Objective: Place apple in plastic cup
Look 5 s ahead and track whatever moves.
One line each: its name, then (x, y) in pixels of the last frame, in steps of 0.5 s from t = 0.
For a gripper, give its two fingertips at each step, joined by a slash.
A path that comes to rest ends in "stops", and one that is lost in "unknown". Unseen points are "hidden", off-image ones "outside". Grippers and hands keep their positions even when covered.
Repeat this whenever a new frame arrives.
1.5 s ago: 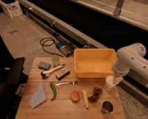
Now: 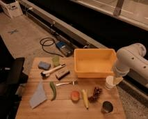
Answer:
robot's right gripper: (115, 85)/(111, 71) (115, 85)/(111, 71) (111, 86)/(106, 72) (95, 90)/(87, 78) (92, 92)/(84, 80) (88, 92)/(80, 80) (83, 95)/(74, 84) (81, 100)/(72, 88) (80, 101)/(71, 90) (79, 100)/(70, 90) (77, 98)/(70, 91)

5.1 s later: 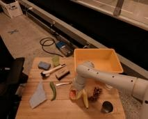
red apple: (74, 95) (70, 91) (65, 81) (62, 71) (62, 66) (61, 62) (59, 56) (56, 50) (55, 51) (55, 55) (55, 57)
robot's right gripper: (76, 98)/(71, 92) (71, 93)/(68, 90) (67, 84)/(64, 81) (63, 71)/(60, 68) (63, 70)/(60, 67) (62, 64)/(59, 61) (60, 54)/(57, 51) (58, 52)/(56, 49) (57, 54)/(55, 51) (58, 60)/(53, 51) (59, 61)/(52, 50)

